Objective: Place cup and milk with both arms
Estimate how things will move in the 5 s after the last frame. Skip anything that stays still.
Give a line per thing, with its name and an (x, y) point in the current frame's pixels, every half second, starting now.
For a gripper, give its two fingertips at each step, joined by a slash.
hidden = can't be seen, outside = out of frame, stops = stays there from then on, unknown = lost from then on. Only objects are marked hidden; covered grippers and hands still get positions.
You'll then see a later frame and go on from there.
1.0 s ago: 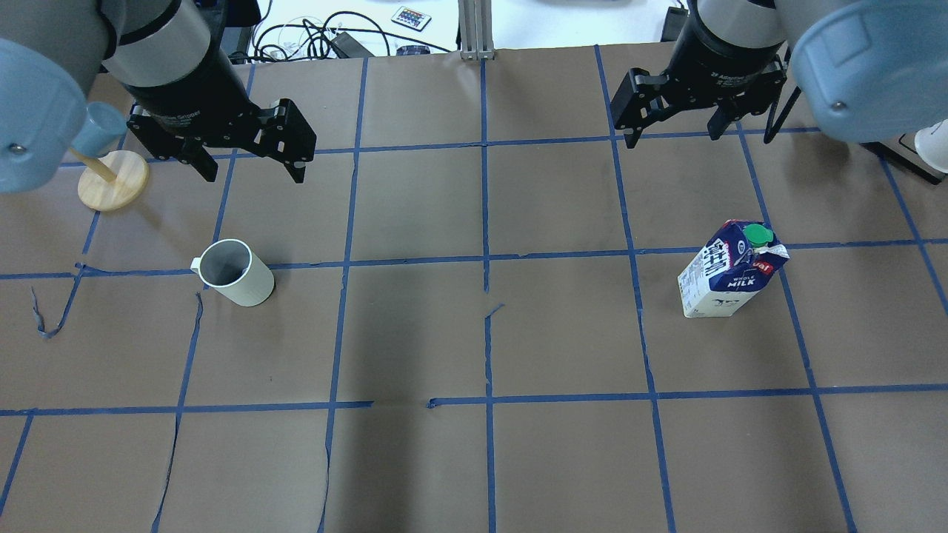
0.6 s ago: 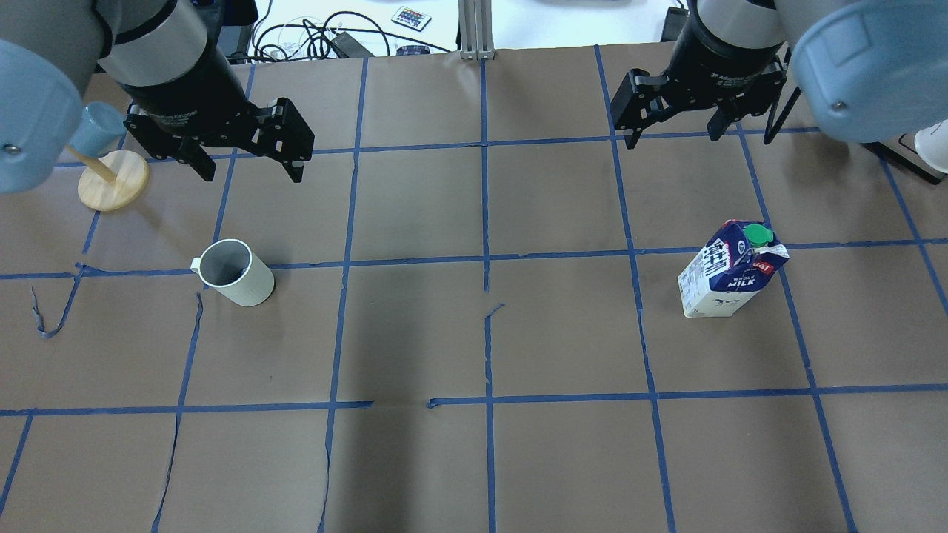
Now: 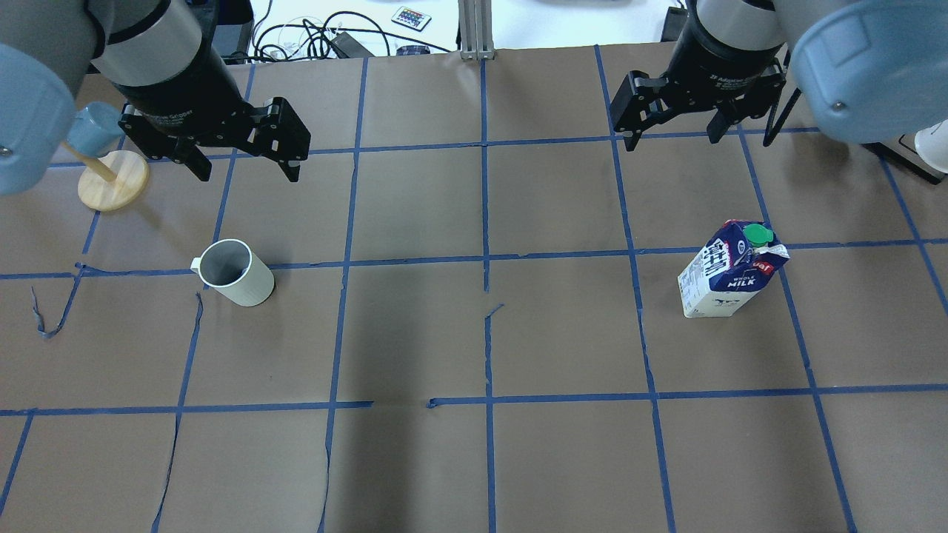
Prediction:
white mug: (235, 274) (235, 274) (235, 274) (235, 274) (235, 274) (237, 265) (242, 243) (320, 217) (431, 206) (458, 201) (484, 197)
blue and white milk carton: (729, 271) (729, 271) (729, 271) (729, 271) (729, 271) (731, 271) (736, 272) (735, 248) (733, 209) (701, 196) (670, 184)
robot's left gripper: (213, 175)/(293, 175) (212, 177)/(293, 177) (192, 179)/(271, 175) (210, 200)/(274, 205) (217, 240)/(271, 248) (243, 273)/(264, 274) (256, 248)/(259, 248) (333, 201)/(335, 201) (454, 190)/(456, 189) (501, 182)/(504, 180) (453, 164)/(495, 145)
robot's right gripper: (631, 143)/(708, 137) (633, 145)/(709, 138) (640, 152)/(715, 145) (679, 169)/(751, 161) (726, 228)/(790, 220) (727, 254)/(786, 246) (742, 268)/(781, 262) (755, 245)/(776, 242) (748, 200)/(770, 198) (707, 178)/(729, 178) (678, 167)/(700, 167)

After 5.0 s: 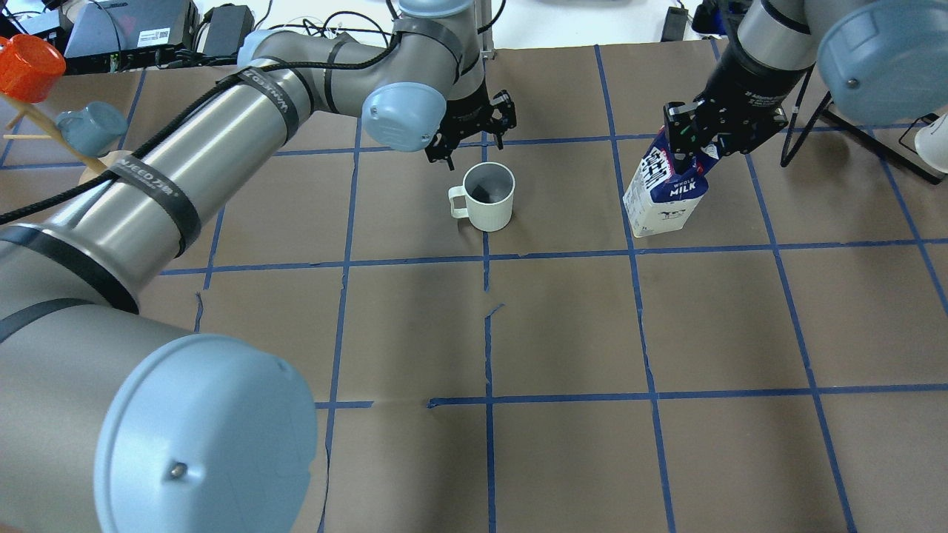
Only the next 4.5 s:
blue and white milk carton: (670, 184) (608, 175) (560, 169) (542, 180) (539, 188) (539, 191) stops
robot's left gripper: (453, 164)/(495, 145) (393, 145)/(454, 131) (311, 180)/(385, 176) (285, 182)/(358, 184) (247, 164)/(320, 163) (245, 156)/(318, 154) stops
robot's right gripper: (678, 167)/(700, 167) (604, 151)/(625, 151) (557, 152)/(577, 153) (536, 163)/(556, 165) (532, 169)/(553, 171) (526, 166)/(556, 169) (521, 115)/(577, 121) (631, 89)/(702, 85) (676, 140)/(756, 131) (666, 136)/(747, 122)

